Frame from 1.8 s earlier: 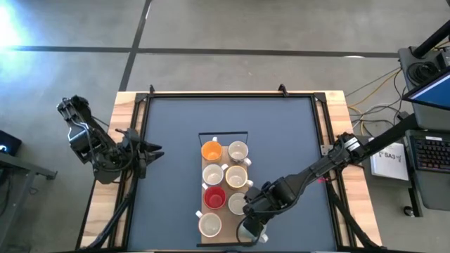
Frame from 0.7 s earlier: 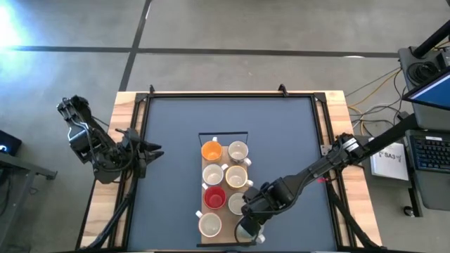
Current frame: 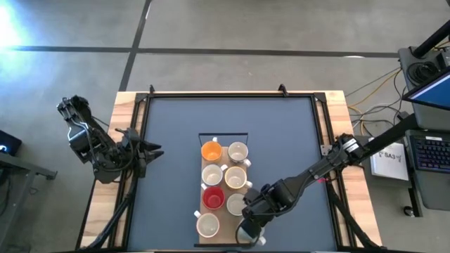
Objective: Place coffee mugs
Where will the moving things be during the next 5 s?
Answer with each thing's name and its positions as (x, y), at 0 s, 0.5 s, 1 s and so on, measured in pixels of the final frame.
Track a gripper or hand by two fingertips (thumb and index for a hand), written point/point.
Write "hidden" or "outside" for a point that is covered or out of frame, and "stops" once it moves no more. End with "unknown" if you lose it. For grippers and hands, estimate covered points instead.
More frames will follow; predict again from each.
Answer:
pale green mug: (250, 231) (257, 226) (254, 227) (251, 229) (246, 230) (245, 230) (245, 230) (244, 231) (244, 231) (242, 231) (240, 232)
robot's right gripper: (257, 221)/(257, 221) (262, 215)/(262, 215) (256, 217)/(256, 217) (254, 217)/(254, 217) (251, 218)/(251, 218) (251, 219)/(251, 218) (250, 222)/(251, 220) (250, 223)/(250, 221) (249, 223)/(249, 221) (247, 225)/(248, 220) (244, 226)/(245, 222)

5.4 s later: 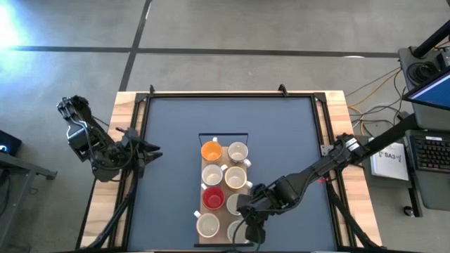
robot's left gripper: (161, 149)/(163, 154) (161, 149)/(163, 153) (161, 149)/(163, 153) (158, 144)/(159, 149) (154, 135)/(156, 139) (150, 124)/(152, 128) (151, 125)/(153, 128) (157, 131)/(159, 133) (168, 148)/(170, 150) (175, 166)/(175, 169) (177, 169)/(176, 173)
robot's right gripper: (246, 223)/(247, 219) (217, 213)/(217, 209) (195, 214)/(194, 211) (228, 196)/(228, 192) (259, 177)/(259, 173) (282, 164)/(281, 161) (283, 165)/(282, 162) (282, 161)/(282, 159) (285, 142)/(286, 140) (282, 158)/(282, 156) (282, 158)/(282, 156)

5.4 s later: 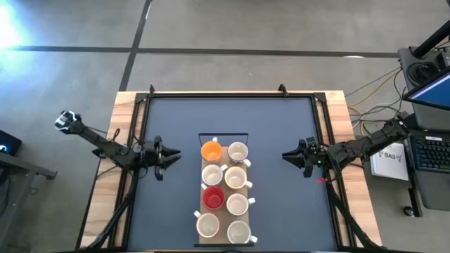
gloved hand: outside outside outside outside outside outside outside outside outside (437, 202)/(428, 204) (432, 181)/(415, 179)
robot's left gripper: (181, 154)/(181, 158) (184, 135)/(185, 138) (176, 115)/(178, 118) (171, 108)/(173, 110) (167, 105)/(170, 107) stops

